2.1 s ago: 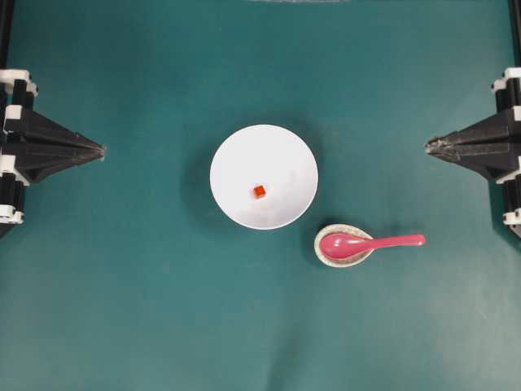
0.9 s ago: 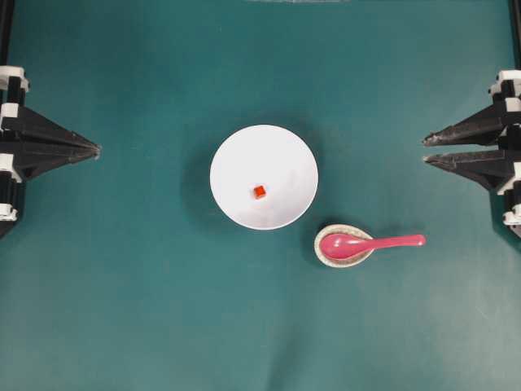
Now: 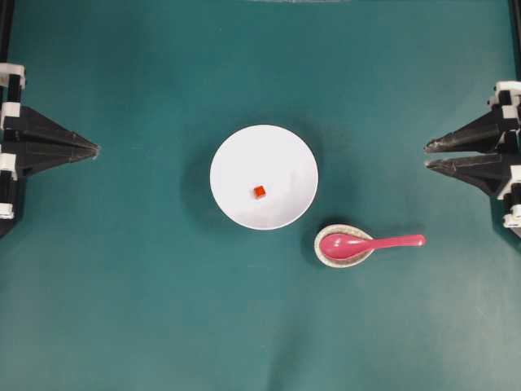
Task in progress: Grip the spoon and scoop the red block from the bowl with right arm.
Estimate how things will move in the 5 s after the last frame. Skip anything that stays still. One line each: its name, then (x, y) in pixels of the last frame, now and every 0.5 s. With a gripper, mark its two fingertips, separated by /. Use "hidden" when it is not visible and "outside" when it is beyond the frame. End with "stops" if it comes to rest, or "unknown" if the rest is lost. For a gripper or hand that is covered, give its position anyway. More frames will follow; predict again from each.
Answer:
robot's left gripper: (93, 142)/(93, 150) (95, 135)/(95, 143) (97, 134)/(97, 142) (98, 133)/(98, 141) stops
robot's right gripper: (439, 175)/(435, 133) (425, 192)/(420, 154) (410, 231)/(402, 177) (400, 252)/(390, 200) (401, 256)/(395, 207) (404, 260)/(399, 214) (399, 264)/(394, 219) (399, 263)/(395, 219) (401, 261)/(397, 224) stops

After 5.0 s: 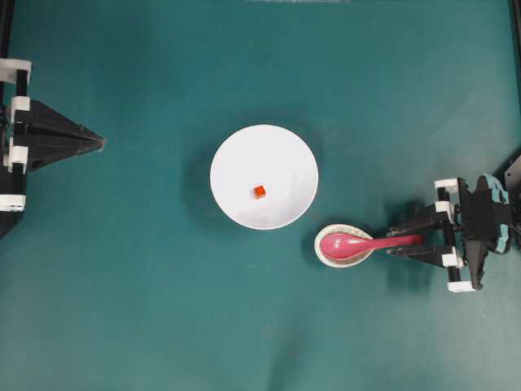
pink spoon: (364, 244) (363, 244) (371, 242) (373, 226) (371, 208) (366, 191) (360, 176) (359, 167) (341, 176) (319, 181) (304, 184)
robot's right gripper: (399, 262)/(394, 225) (399, 257)/(395, 229) (408, 255)/(403, 227) (409, 236)/(405, 206) (409, 216)/(405, 185) (402, 200)/(399, 168) (400, 183)/(398, 150) (396, 174)/(394, 141) (370, 177)/(369, 146) (347, 183)/(346, 152) (331, 186)/(330, 156)

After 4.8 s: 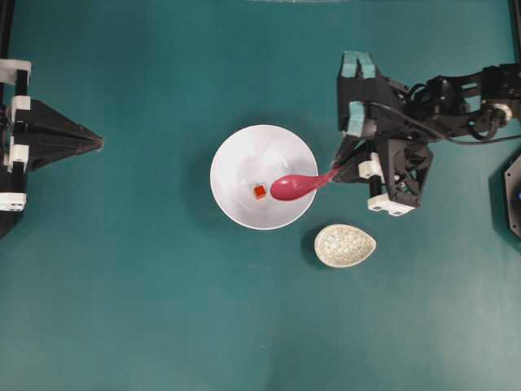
pink spoon: (307, 183) (301, 184) (296, 185) (288, 185) (270, 180) (260, 174) (254, 170) (255, 166) (257, 162) (262, 158) (270, 162)
small red block: (260, 191) (260, 191) (258, 190) (255, 188) (241, 178) (233, 172) (229, 167) (230, 165) (232, 162) (235, 157) (244, 160)
robot's right gripper: (334, 185)/(333, 155) (325, 186)/(324, 157) (313, 185)/(312, 157) (309, 186)/(308, 158) (290, 182)/(289, 154) (282, 175)/(281, 147) (277, 173)/(278, 144) (272, 170)/(274, 141) (280, 166)/(282, 137) (286, 166)/(289, 137) (298, 175)/(300, 146)

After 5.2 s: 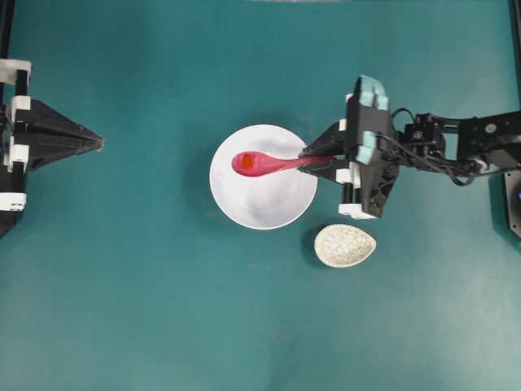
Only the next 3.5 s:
pink spoon: (274, 164) (279, 163) (282, 159) (293, 158) (287, 157) stops
small red block: (247, 161) (250, 160) (253, 156) (264, 156) (258, 154) stops
robot's left gripper: (102, 134)/(102, 142) (102, 134)/(102, 142) (102, 134)/(103, 142) (102, 135)/(103, 142) (102, 135)/(103, 143) (102, 137)/(103, 145) (88, 134)/(88, 142) (88, 135)/(88, 143)
robot's right gripper: (301, 176)/(304, 147) (308, 176)/(310, 145) (315, 171)/(317, 139) (331, 171)/(332, 138) (324, 168)/(325, 133) stops

